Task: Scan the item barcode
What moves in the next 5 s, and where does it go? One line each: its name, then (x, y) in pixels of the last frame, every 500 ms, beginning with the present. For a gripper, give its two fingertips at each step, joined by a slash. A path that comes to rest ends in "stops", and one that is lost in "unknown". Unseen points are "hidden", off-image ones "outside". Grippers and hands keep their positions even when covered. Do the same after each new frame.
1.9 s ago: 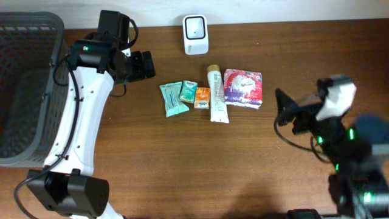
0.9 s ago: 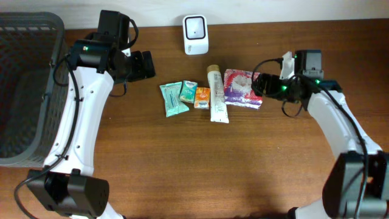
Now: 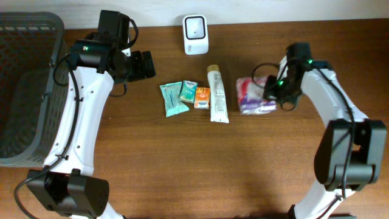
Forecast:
purple and red soft pack: (256, 96) (259, 103) (263, 111) (263, 111) (263, 111) (242, 75) (238, 61) (264, 82) (291, 103) (278, 108) (264, 108)
robot's right gripper: (267, 98)/(267, 98) (311, 114)/(317, 115) (233, 105)/(252, 106) (284, 90)/(309, 101) (268, 106)/(279, 113) (254, 67)/(254, 67) (223, 56)/(223, 56) (215, 65)/(215, 65) (299, 97)/(299, 97) (242, 92)/(265, 92) (268, 105)/(285, 111)

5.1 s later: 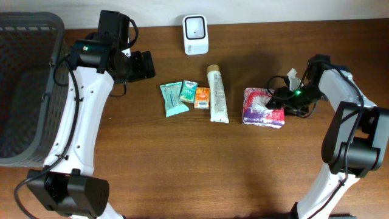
purple and red soft pack: (264, 108) (231, 44) (208, 25) (219, 21) (337, 51) (383, 92) (385, 103) stops
white tube with tan cap: (218, 94) (218, 94) (218, 94) (218, 94) (218, 94) (218, 94) (218, 94) (218, 94) (216, 95) (212, 97) (208, 99)
small orange tissue pack: (202, 98) (202, 98) (202, 98) (202, 98) (202, 98) (202, 98) (202, 98) (202, 98) (200, 99) (196, 102) (191, 106)
small teal tissue pack: (188, 91) (188, 91) (188, 91) (188, 91) (188, 91) (188, 91) (188, 91) (188, 91) (187, 91) (183, 92) (179, 93)
mint green wipes packet: (174, 99) (174, 99) (174, 99) (174, 99) (174, 99) (174, 99) (174, 99) (174, 99) (173, 99) (169, 100) (165, 101)
robot's right gripper: (267, 107)/(280, 112) (243, 44)/(243, 44) (209, 17)/(209, 17) (212, 31)/(212, 31) (346, 53)/(346, 53) outside (288, 59)/(304, 73) (202, 74)/(223, 71) (209, 78)/(230, 76) (222, 86)/(231, 88) (213, 91)/(218, 93)

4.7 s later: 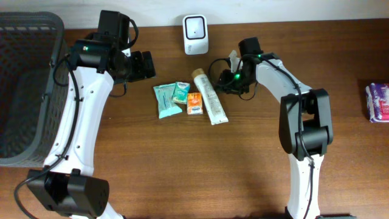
white tube with tan cap: (210, 97) (207, 101) (204, 103) (204, 103) (200, 104) (197, 96) (203, 76) (210, 55) (232, 79) (233, 104) (211, 110)
small orange tissue pack: (194, 103) (188, 108) (184, 111) (184, 111) (182, 112) (178, 113) stops
small teal tissue pack: (181, 92) (178, 93) (176, 94) (176, 94) (174, 93) stops
mint green wipes packet: (167, 100) (163, 101) (159, 102) (159, 102) (157, 102) stops
robot's right gripper: (214, 89)/(222, 90) (209, 99)/(209, 99) (196, 104)/(197, 104) (204, 99)/(223, 95) (197, 108)/(205, 105) (201, 95)/(201, 95) (213, 57)/(213, 57) (214, 57)/(214, 57) (233, 91)/(233, 91) (235, 105)/(238, 104) (213, 111)/(226, 103)

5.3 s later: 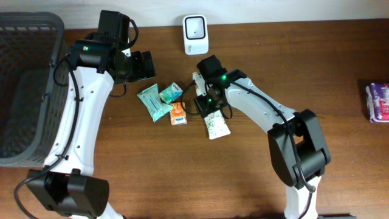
purple and red soft pack: (385, 103) (385, 103) (385, 103) (385, 103) hidden (385, 103) (377, 94) (368, 84) stops
white tube with tan cap: (211, 111) (204, 76) (200, 54) (229, 47) (308, 61) (383, 120) (373, 117) (363, 111) stops
small orange tissue pack: (178, 113) (178, 113) (178, 113) (178, 113) (178, 113) (178, 113) (178, 113) (178, 113) (178, 113) (178, 113) (188, 104)
robot's right gripper: (199, 112)/(212, 104) (202, 93)/(202, 93) (197, 16)/(197, 16) (195, 41)/(195, 41) (270, 33)/(270, 33) outside (377, 115)/(378, 117) (383, 90)/outside (227, 70)/(250, 74) (173, 105)/(187, 105) (180, 111)/(180, 111)

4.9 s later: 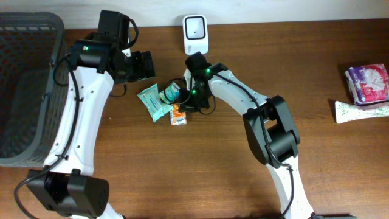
small orange tissue pack: (178, 114) (227, 67) (209, 46) (216, 49) hidden hidden (330, 58) hidden (339, 78) stops
robot's right gripper: (180, 111)/(180, 111) (229, 65)/(229, 65) (210, 36)/(210, 36) (214, 56)/(214, 56) (206, 16)/(207, 16) (224, 13)/(225, 13) (336, 64)/(336, 64) (299, 64)/(328, 61) (174, 68)/(195, 65) (179, 92)/(183, 91) (169, 81)/(183, 78)

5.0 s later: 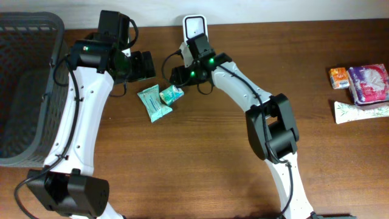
small teal tissue pack: (171, 94) (197, 99) (223, 103) (227, 110) (220, 114) (225, 82) (214, 60) (205, 66) hidden hidden hidden
robot's right gripper: (169, 81)/(183, 78) (221, 98)/(223, 98) (222, 96)/(237, 84) (225, 115)/(234, 111) (222, 112)/(226, 111) (230, 71)/(230, 71) (215, 57)/(215, 57) (208, 66)/(208, 66) (202, 23)/(202, 23) (229, 12)/(229, 12) (332, 58)/(361, 66)

